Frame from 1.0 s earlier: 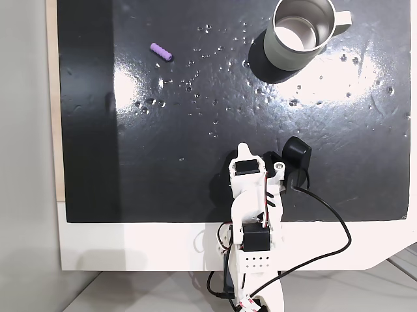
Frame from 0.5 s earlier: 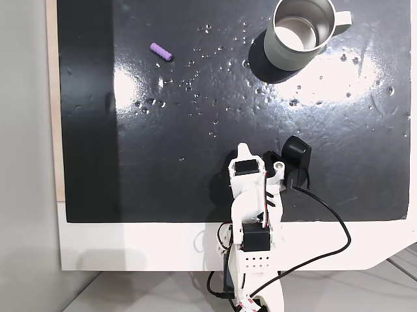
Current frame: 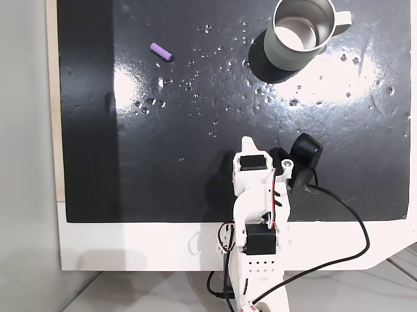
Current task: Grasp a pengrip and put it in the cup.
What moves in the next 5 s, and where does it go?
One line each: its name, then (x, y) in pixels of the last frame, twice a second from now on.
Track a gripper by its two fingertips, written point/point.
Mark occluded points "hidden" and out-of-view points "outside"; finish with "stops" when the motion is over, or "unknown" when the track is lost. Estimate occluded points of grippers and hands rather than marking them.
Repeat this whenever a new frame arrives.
purple pen grip: (161, 52) (161, 52) hidden hidden hidden hidden hidden hidden hidden (304, 20) hidden
gripper: (250, 137)/(250, 137) (218, 100)/(218, 100) (189, 61)/(191, 57) (166, 35)/(182, 15) (145, 48)/(164, 25) (152, 59)/(170, 38) (154, 59)/(159, 53) (160, 59)/(160, 58) (208, 32)/(209, 31) (287, 12)/(288, 11) (309, 11)/(309, 10)

